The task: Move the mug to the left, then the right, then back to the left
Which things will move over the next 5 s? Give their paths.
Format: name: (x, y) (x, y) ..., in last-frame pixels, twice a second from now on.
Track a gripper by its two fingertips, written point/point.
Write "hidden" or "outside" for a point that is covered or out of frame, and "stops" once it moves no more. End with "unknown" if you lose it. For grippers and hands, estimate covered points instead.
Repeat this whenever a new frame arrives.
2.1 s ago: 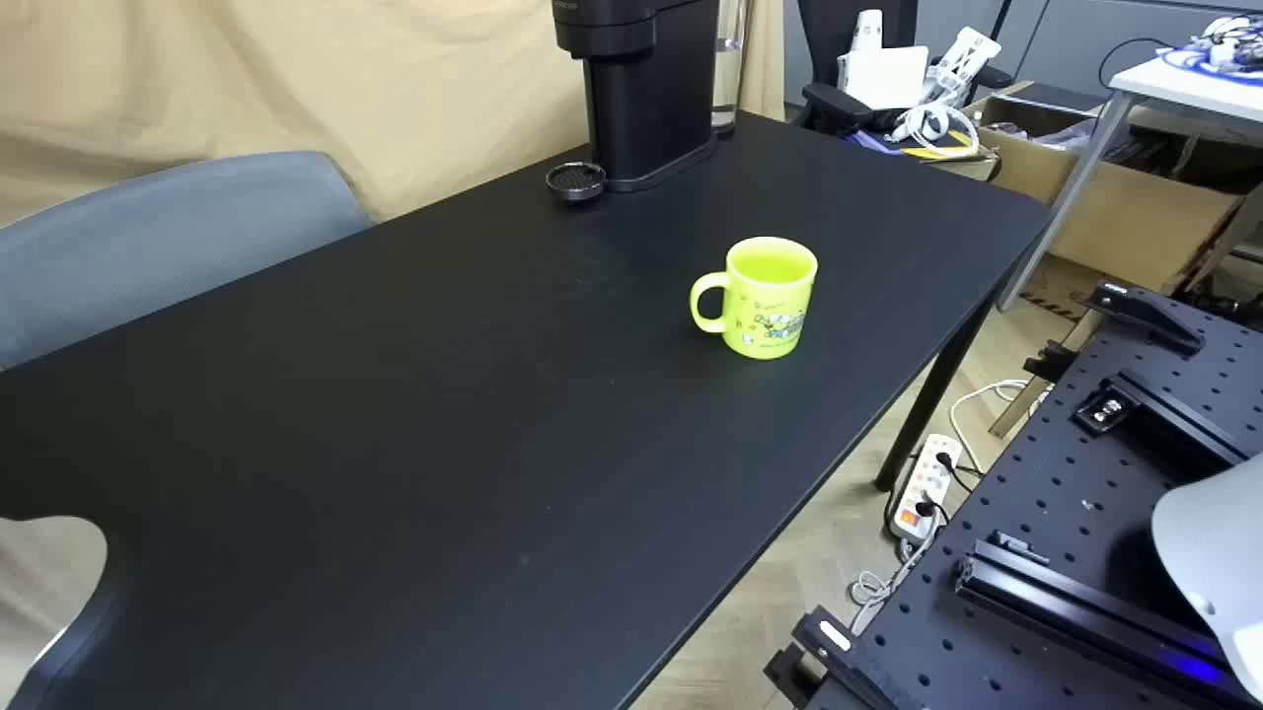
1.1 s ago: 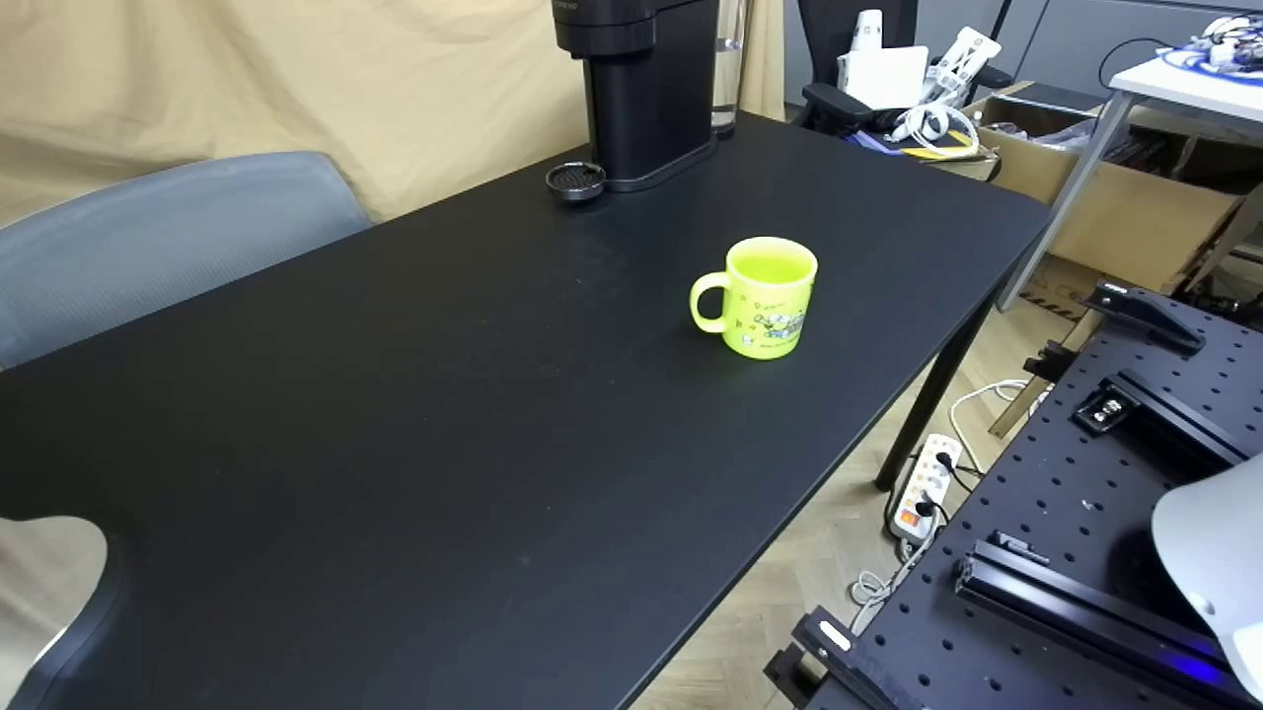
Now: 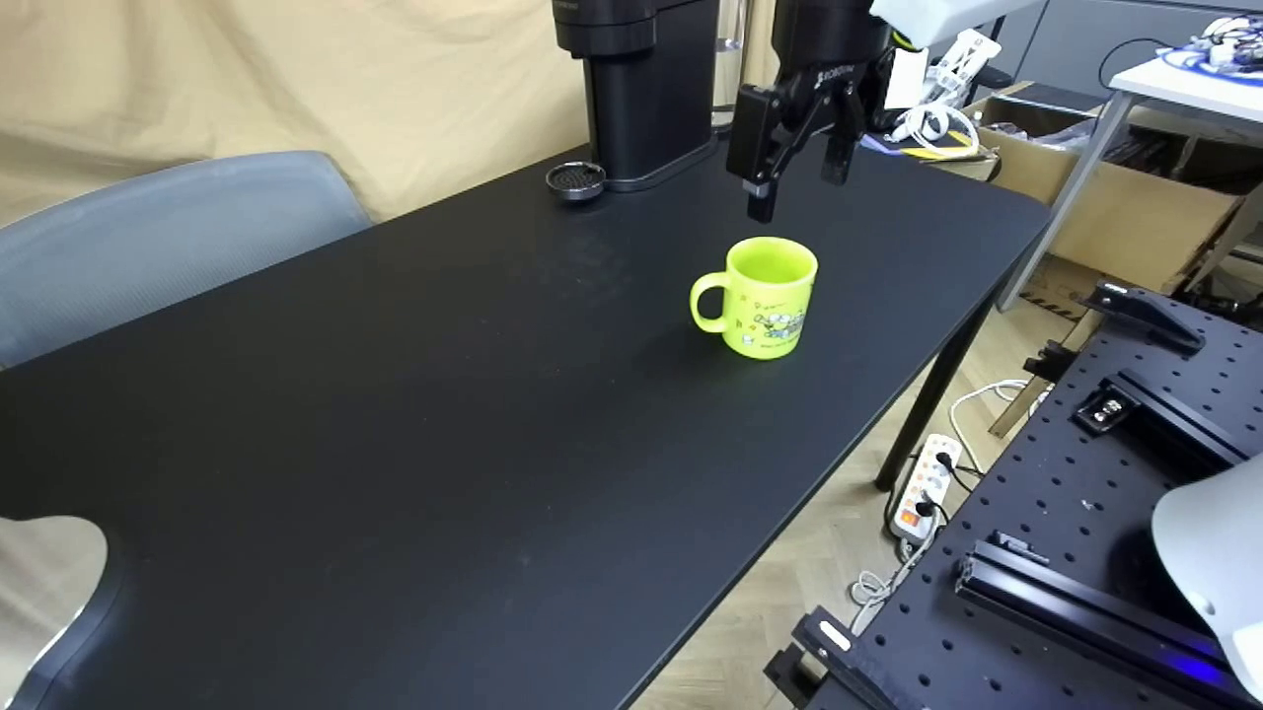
lime green mug: (762, 298) (762, 298) (762, 298) (762, 298) (758, 293) (744, 274) (708, 268) (638, 283) stops
gripper: (827, 178)/(760, 213) (828, 189)/(765, 225) (808, 243)/(754, 283) (773, 274)/(734, 312) (749, 289)/(735, 304) (752, 287)/(748, 291) (684, 247)/(679, 251) (623, 283)/(618, 287) (619, 271)/(597, 290) (619, 232)/(575, 274) (653, 181)/(603, 228)

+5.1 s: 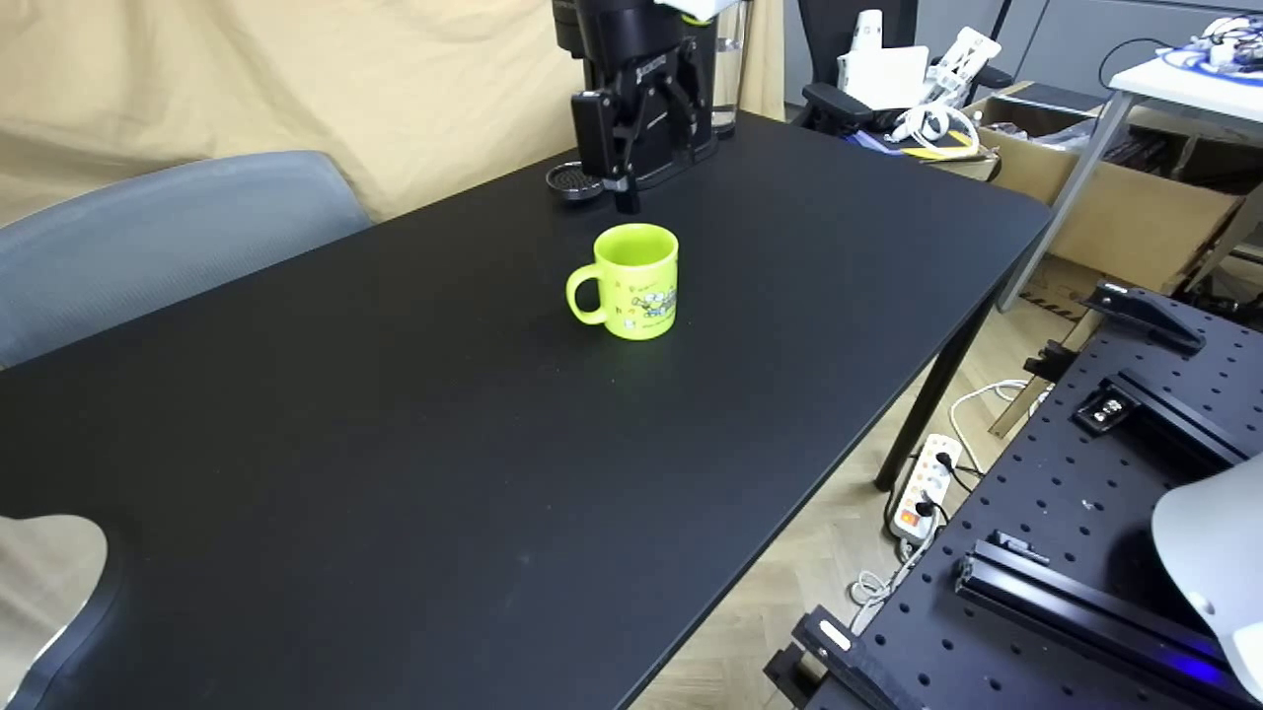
lime green mug: (629, 282) (629, 282) (629, 282) (629, 282) (629, 282) (632, 282) (637, 282) (637, 275) (638, 246) (638, 239) (639, 232)
gripper: (679, 165)/(629, 209) (745, 161)/(694, 202) (709, 193)/(657, 232) (703, 193)/(652, 231) (704, 199)/(654, 236) (683, 233)/(656, 256) (666, 248)/(661, 253) (668, 247)/(663, 251) (671, 211)/(665, 214) (674, 203)/(667, 205) (682, 193)/(656, 201)

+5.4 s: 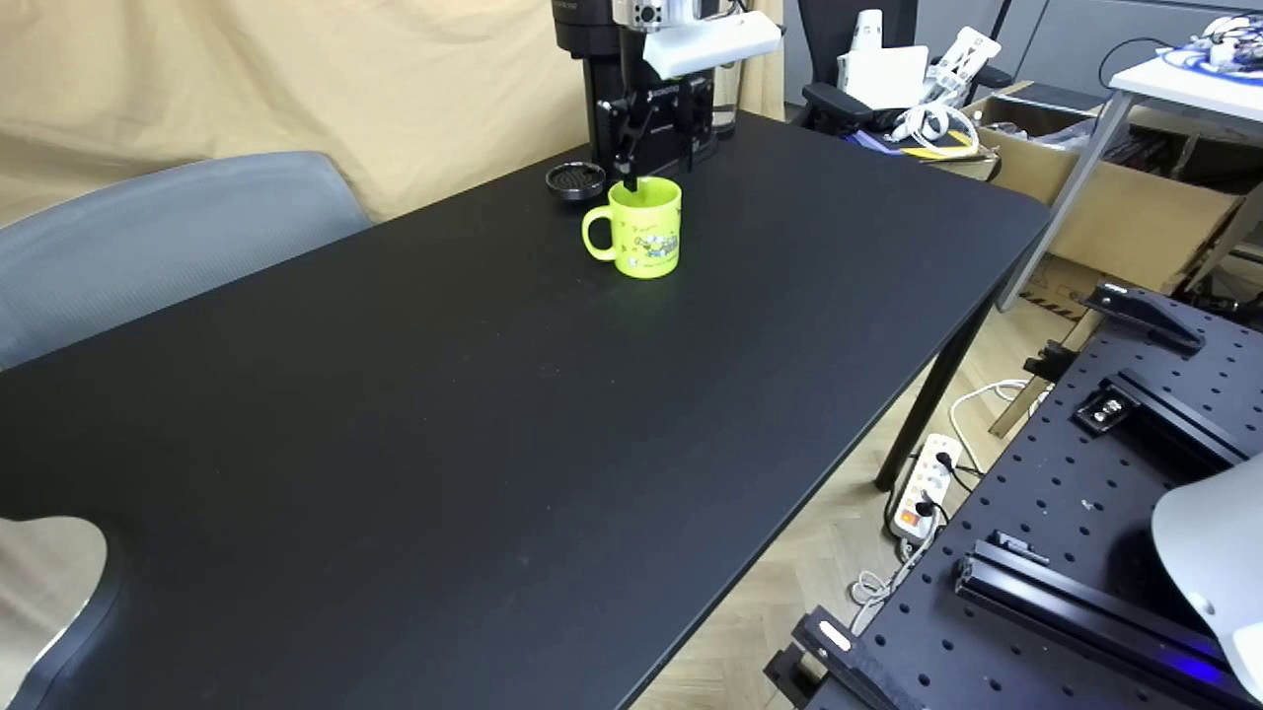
lime green mug: (639, 227) (639, 227) (639, 227) (639, 227) (639, 227) (639, 227) (638, 227) (631, 229) (624, 231) (620, 247) (621, 290)
gripper: (681, 168)/(633, 185) (673, 122)/(626, 156) (692, 135)/(677, 180) (666, 150)/(655, 200) (666, 150)/(655, 199) (648, 165)/(640, 214) (641, 199)/(632, 241) (640, 219)/(636, 238) (636, 224)/(635, 228) (615, 240)/(615, 244) (625, 292)/(627, 297)

